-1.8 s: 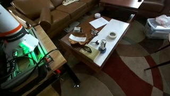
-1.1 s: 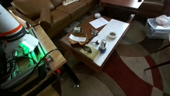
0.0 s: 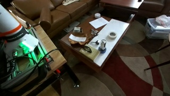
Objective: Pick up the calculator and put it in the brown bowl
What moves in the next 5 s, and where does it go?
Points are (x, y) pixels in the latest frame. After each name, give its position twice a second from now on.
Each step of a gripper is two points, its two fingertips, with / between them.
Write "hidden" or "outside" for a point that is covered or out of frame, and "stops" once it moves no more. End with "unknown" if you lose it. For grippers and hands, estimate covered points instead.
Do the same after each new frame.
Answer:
gripper: outside (54, 2)/(50, 8) (57, 13)/(53, 16) (57, 15)/(53, 17) (62, 21)/(60, 22) (63, 23)/(63, 25) (64, 23)/(66, 22) (69, 23)/(70, 23) (68, 23)/(69, 23) (71, 25)/(70, 25) (71, 26)/(70, 27)

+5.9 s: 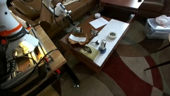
gripper: (75, 25)/(74, 25) (75, 28)/(73, 28) (75, 28)/(72, 28) (77, 26)/(74, 26) (78, 26)/(75, 27) (76, 27)/(74, 27) (76, 27)/(74, 27) (76, 27)/(74, 28) (75, 29)/(74, 30) (74, 30)/(73, 30) (74, 29)/(72, 29)

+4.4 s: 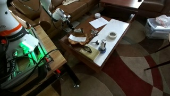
gripper: (74, 29)/(73, 30) (73, 30)/(72, 30) (75, 28)/(74, 28) (76, 27)/(75, 28) (75, 29)/(74, 29) (76, 29)/(75, 29) (75, 29)/(74, 30) (75, 29)/(74, 30) (77, 28)/(76, 29) (78, 27)/(77, 28) (77, 26)/(77, 26)

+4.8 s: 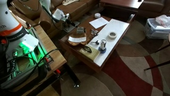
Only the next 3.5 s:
grey calculator: (80, 30) (79, 29) (80, 24) (81, 25) (81, 26) (82, 28) (82, 31) (82, 34)
gripper: (78, 27)/(78, 27) (77, 24)/(77, 24) (77, 20)/(77, 20) (77, 16)/(77, 16) (78, 20)/(78, 21) (79, 24)/(79, 25) (79, 25)/(79, 26) (79, 30)/(79, 30)

